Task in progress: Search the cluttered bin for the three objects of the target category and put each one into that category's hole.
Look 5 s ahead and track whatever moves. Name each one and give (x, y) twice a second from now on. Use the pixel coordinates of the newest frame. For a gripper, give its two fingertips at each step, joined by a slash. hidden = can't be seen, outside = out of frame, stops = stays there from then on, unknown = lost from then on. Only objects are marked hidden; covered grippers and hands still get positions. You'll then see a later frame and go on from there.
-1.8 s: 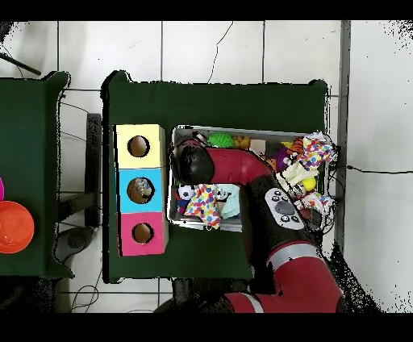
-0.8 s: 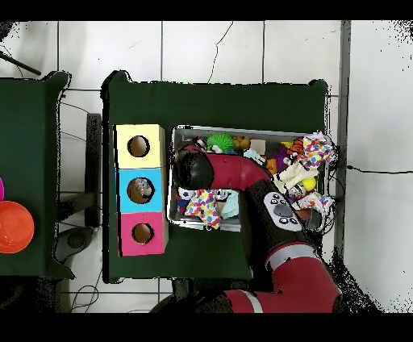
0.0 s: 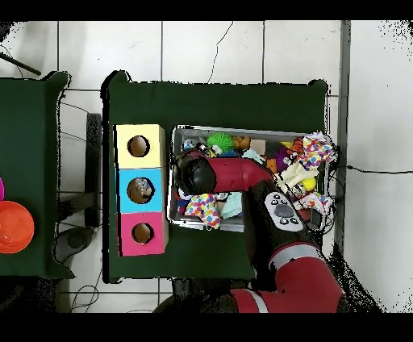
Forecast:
gripper: (186, 155)/(195, 147) (185, 161)/(193, 152) (180, 157)/(189, 149) (171, 163)/(183, 158) (172, 169)/(184, 166) (174, 171)/(186, 167) (177, 171)/(189, 168) (178, 175)/(190, 173) (180, 170)/(191, 168) (180, 168)/(192, 165) (179, 166)/(191, 164)

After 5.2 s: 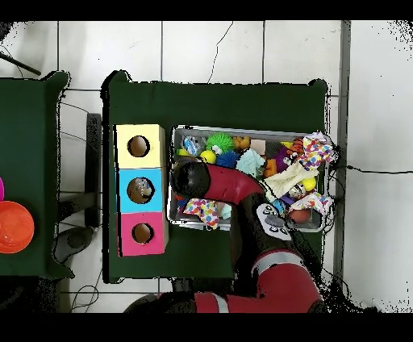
gripper: (179, 163)/(191, 160) (180, 146)/(192, 143) (183, 139)/(195, 136) (194, 133)/(206, 132) (189, 137)/(201, 136) (187, 137)/(198, 136) (185, 139)/(197, 137) (184, 139)/(196, 138) (183, 145)/(195, 144) stops

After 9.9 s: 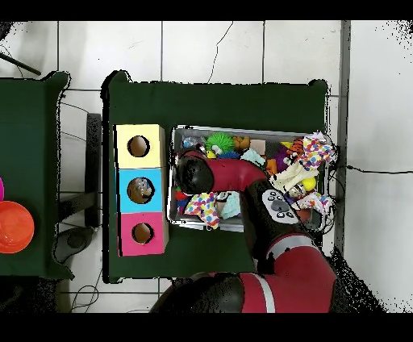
gripper: (180, 151)/(191, 146) (178, 149)/(189, 142) (174, 148)/(183, 139) (161, 150)/(160, 138) (162, 148)/(155, 137) (164, 147)/(158, 135) (166, 147)/(160, 136) (161, 150)/(154, 139) (166, 153)/(159, 142) (173, 158)/(165, 148) (176, 161)/(168, 151)

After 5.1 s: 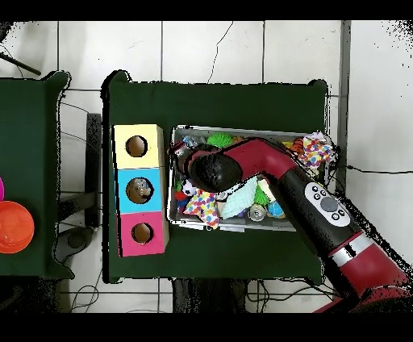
gripper: (176, 161)/(168, 151) (177, 165)/(169, 155) (181, 170)/(173, 160) (181, 171)/(173, 162) (180, 172)/(173, 163) (187, 174)/(179, 164) (194, 175)/(187, 165) (193, 172)/(186, 163) (188, 172)/(181, 162) (185, 172)/(179, 162) (185, 170)/(179, 161)

